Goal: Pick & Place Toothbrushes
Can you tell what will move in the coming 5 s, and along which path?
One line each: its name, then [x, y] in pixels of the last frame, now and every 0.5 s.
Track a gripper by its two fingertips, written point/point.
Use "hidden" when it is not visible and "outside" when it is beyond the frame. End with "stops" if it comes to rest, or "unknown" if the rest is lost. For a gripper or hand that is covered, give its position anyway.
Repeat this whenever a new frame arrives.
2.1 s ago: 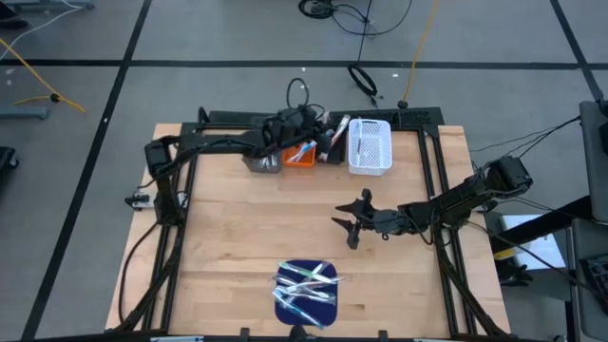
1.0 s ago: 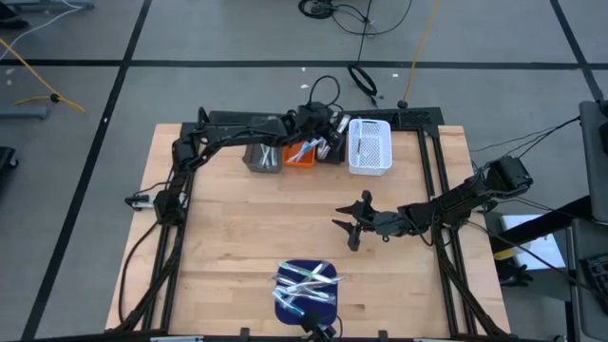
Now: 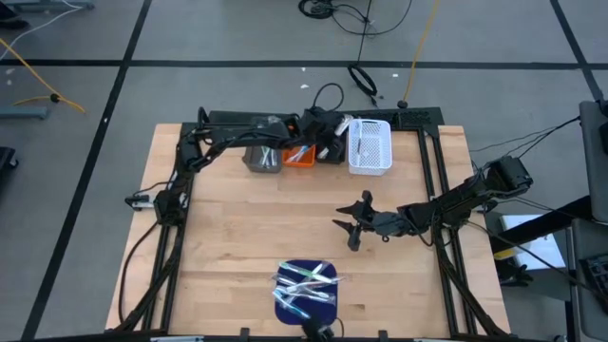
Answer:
green wrapped toothbrush: [308, 273] [308, 273] [308, 273] [308, 273] [308, 273] [308, 273] [308, 274] [308, 272] [309, 261] [314, 235] [314, 226]
robot's left gripper: [333, 131]/[339, 136] [317, 167]/[320, 176] [304, 222]/[306, 232] [296, 256]/[295, 267] [297, 265]/[296, 277] [299, 265]/[298, 276] [296, 263]/[295, 274] [296, 268]/[296, 269] [299, 258]/[299, 258] [299, 234]/[299, 234] [302, 225]/[302, 225]
robot's right gripper: [333, 219]/[336, 210] [333, 221]/[336, 212] [333, 229]/[335, 219] [332, 228]/[335, 219] [332, 228]/[335, 219] [332, 228]/[335, 219] [332, 228]/[335, 219] [332, 228]/[335, 219] [332, 228]/[335, 219] [329, 228]/[331, 218] [328, 234]/[328, 223]

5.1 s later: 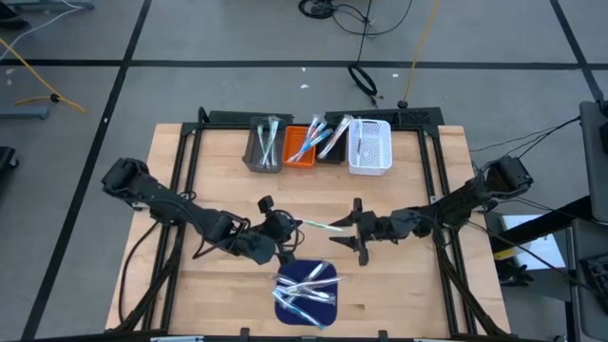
green wrapped toothbrush: [314, 224] [321, 224] [324, 223] [325, 215] [315, 209] [304, 206] [303, 206] [303, 206] [300, 204] [288, 183] [271, 152]
robot's left gripper: [302, 222]/[302, 222] [304, 221]/[304, 221] [303, 221]/[303, 221] [297, 217]/[299, 223] [299, 206]/[303, 216] [302, 204]/[305, 215] [307, 202]/[310, 213] [310, 209]/[311, 210] [309, 211]/[310, 211] [285, 186]/[285, 186] [272, 157]/[272, 157]
robot's right gripper: [329, 237]/[328, 226] [330, 229]/[330, 223] [330, 226]/[330, 225] [336, 214]/[336, 213] [326, 207]/[327, 206] [316, 205]/[316, 204] [314, 205]/[315, 204] [316, 207]/[316, 206] [316, 210]/[316, 202] [319, 217]/[320, 203] [322, 233]/[322, 219]

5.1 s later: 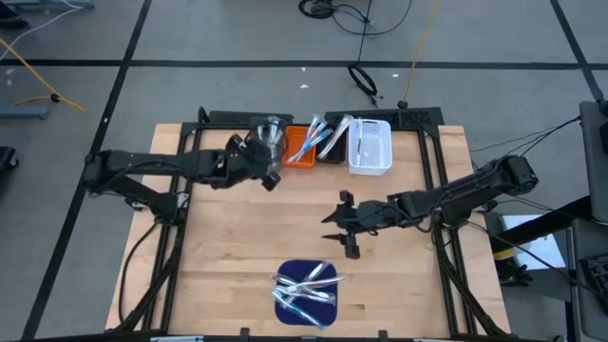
green wrapped toothbrush: [268, 145] [262, 131] [260, 135] [262, 139] stops
pink wrapped toothbrush: [314, 284] [314, 284] [314, 284] [314, 284] [314, 284] [314, 284] [314, 284] [314, 284] [315, 284] [316, 273] [319, 249]
robot's left gripper: [270, 153]/[270, 153] [261, 135]/[262, 135] [261, 135]/[262, 135] [260, 137]/[262, 138] [258, 136]/[265, 140] [274, 160]/[279, 166] [281, 187]/[285, 195] [281, 197]/[284, 206] stops
robot's right gripper: [322, 236]/[322, 222] [324, 239]/[323, 226] [323, 236]/[323, 223] [323, 236]/[323, 223] [323, 236]/[323, 224] [326, 244]/[325, 232] [332, 277]/[330, 264] [334, 290]/[332, 278] [336, 284]/[335, 274] [337, 278]/[337, 277] [337, 266]/[337, 265]

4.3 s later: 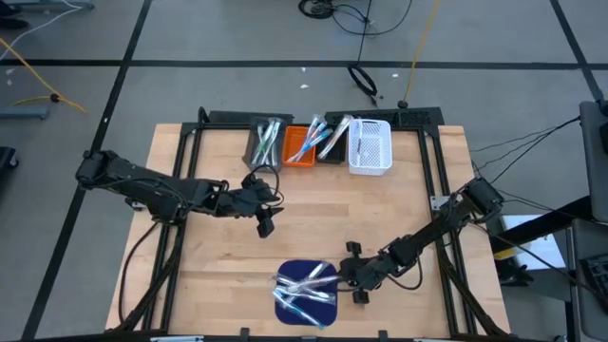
pink wrapped toothbrush: [315, 283] [318, 259] [320, 234] [317, 212] [311, 198] [307, 191] [307, 190] [308, 192] [310, 194] [309, 183] [305, 158]
robot's left gripper: [280, 199]/[284, 208] [280, 199]/[284, 208] [286, 197]/[290, 206] [296, 194]/[298, 204] [301, 187]/[303, 198] [302, 182]/[304, 193] [310, 182]/[312, 194] [311, 187]/[311, 188] [312, 190]/[312, 191] [311, 181]/[311, 181] [308, 155]/[308, 156]
robot's right gripper: [337, 280]/[337, 276] [337, 278]/[337, 277] [341, 245]/[341, 244] [337, 226]/[337, 225] [328, 211]/[328, 210] [323, 206]/[323, 205] [323, 205]/[323, 204] [323, 205]/[323, 203] [322, 212]/[325, 201] [326, 207]/[332, 193] [329, 215]/[333, 202]

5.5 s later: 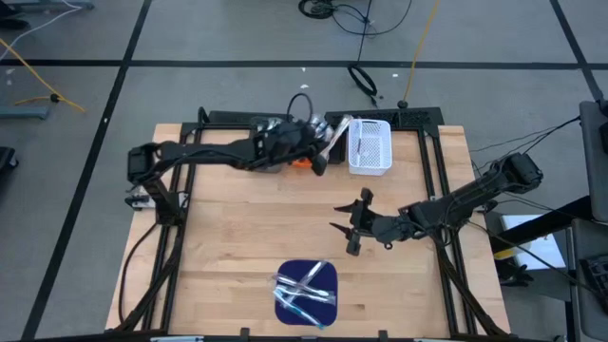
pink wrapped toothbrush: [319, 136] [328, 136] [329, 136] [329, 137] [330, 137] [329, 135] [335, 135] [341, 138] stops
robot's left gripper: [328, 142]/[328, 142] [332, 134]/[332, 134] [328, 130]/[328, 130] [329, 137]/[329, 137] [329, 135]/[332, 137] [325, 133]/[333, 139] [330, 130]/[339, 137] [326, 135]/[334, 143] [311, 168]/[315, 180] [302, 224]/[303, 237] [301, 255]/[304, 268]

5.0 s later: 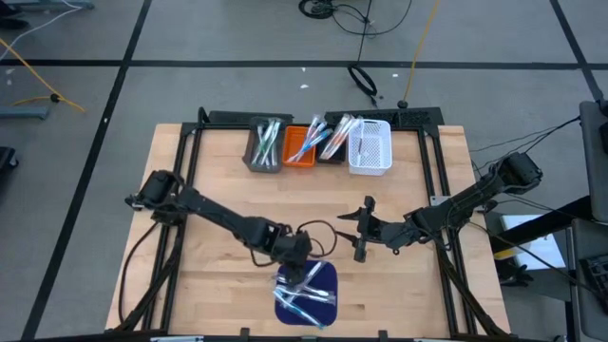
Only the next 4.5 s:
gray wrapped toothbrush: [304, 283] [304, 283] [306, 284] [308, 285] [310, 287] [309, 287] [309, 287] [309, 280] [308, 261] [308, 243]
robot's left gripper: [301, 255]/[304, 268] [299, 262]/[305, 274] [304, 271]/[310, 282] [305, 272]/[310, 279] [313, 267]/[316, 273] [314, 275]/[317, 282] [316, 278]/[319, 284] [313, 273]/[316, 278] [315, 269]/[315, 269] [314, 237]/[314, 237]

